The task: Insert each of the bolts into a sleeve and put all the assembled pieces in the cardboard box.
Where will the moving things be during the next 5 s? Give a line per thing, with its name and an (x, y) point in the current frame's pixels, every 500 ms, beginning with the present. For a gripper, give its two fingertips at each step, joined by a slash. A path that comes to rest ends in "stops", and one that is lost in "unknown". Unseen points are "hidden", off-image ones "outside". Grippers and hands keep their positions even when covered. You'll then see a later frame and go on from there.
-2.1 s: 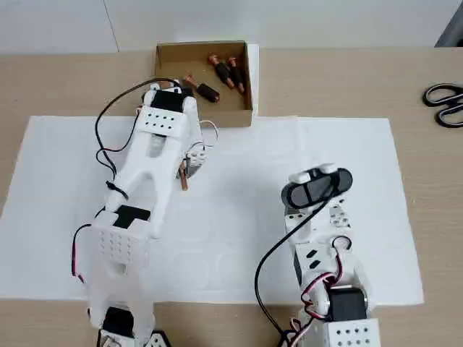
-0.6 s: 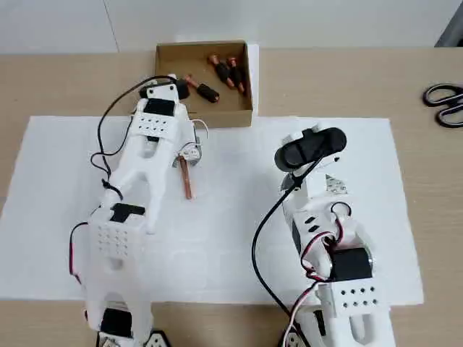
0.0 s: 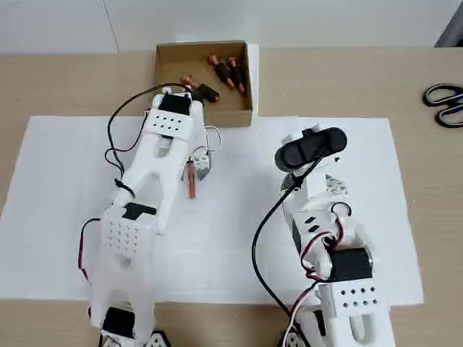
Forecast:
copper bolt: (191, 178) (190, 178) (194, 170) (204, 146) (198, 96) (226, 61) (256, 79) (270, 103) (280, 115) (283, 117) (284, 135)
black sleeve: hidden hidden hidden hidden (258, 140) (263, 146) (273, 150) (283, 151) (290, 152) stops
left gripper: (182, 179)/(200, 180) (183, 177)/(200, 177) (188, 164)/(198, 165) (199, 133)/(208, 134) (194, 91)/(207, 89) (222, 62)/(238, 61) (251, 78)/(268, 80) (263, 102)/(279, 105) (273, 113)/(289, 117) (276, 115)/(292, 118) (275, 131)/(304, 145)
right gripper: (285, 172)/(300, 167) (285, 172)/(300, 167) (282, 173)/(297, 168) (265, 172)/(280, 166) (249, 145)/(267, 137) (252, 141)/(271, 133) (262, 146)/(281, 138) (273, 146)/(292, 139) (279, 146)/(299, 140) stops

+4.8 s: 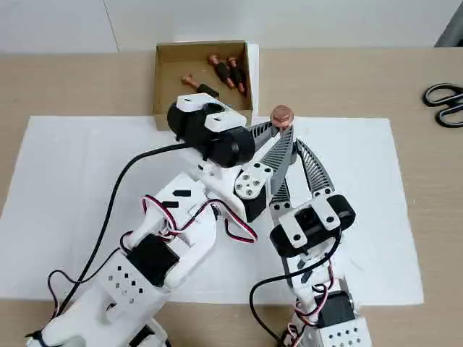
copper bolt: (282, 124) (288, 150) (293, 140) (298, 130) hidden hidden hidden hidden hidden (220, 85) hidden
black sleeve: (289, 152) (289, 155) (293, 146) (297, 137) hidden hidden hidden hidden hidden (223, 90) hidden
copper bolt with black sleeve: (201, 88) (201, 88) (201, 88) (201, 88) (201, 88) (201, 88) (201, 88) (199, 94) (196, 99) (193, 103) (190, 105)
left gripper: (276, 123)/(292, 127) (274, 142)/(322, 173) (203, 143)/(232, 161) (133, 144)/(143, 148) (88, 156)/(93, 156) (61, 162)/(66, 162) (63, 172)/(68, 171) (64, 174)/(70, 173) (70, 173)/(76, 172) (85, 171)/(92, 170) (124, 168)/(130, 168)
right gripper: (279, 146)/(297, 140) (279, 146)/(299, 140) (283, 140)/(303, 134) (288, 134)/(307, 128) (241, 85)/(256, 80) (219, 79)/(232, 74) (215, 86)/(228, 81) (215, 90)/(230, 84) (216, 95)/(232, 87) (218, 100)/(234, 93) (207, 123)/(222, 117)

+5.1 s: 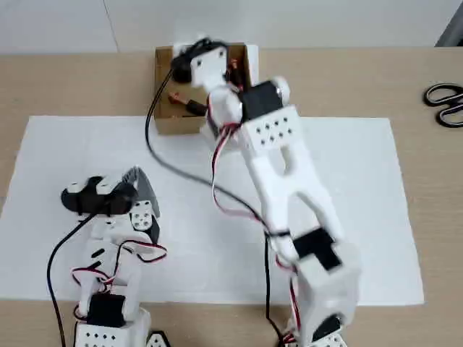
left gripper: (133, 167)/(139, 168) (137, 185)/(143, 185) (142, 188)/(149, 188) (147, 191)/(154, 191) (137, 190)/(144, 190) (118, 186)/(124, 186) stops
right gripper: (204, 128)/(219, 122) (247, 165)/(260, 159) (261, 185)/(273, 181) (276, 206)/(286, 202) (286, 219)/(294, 216) stops

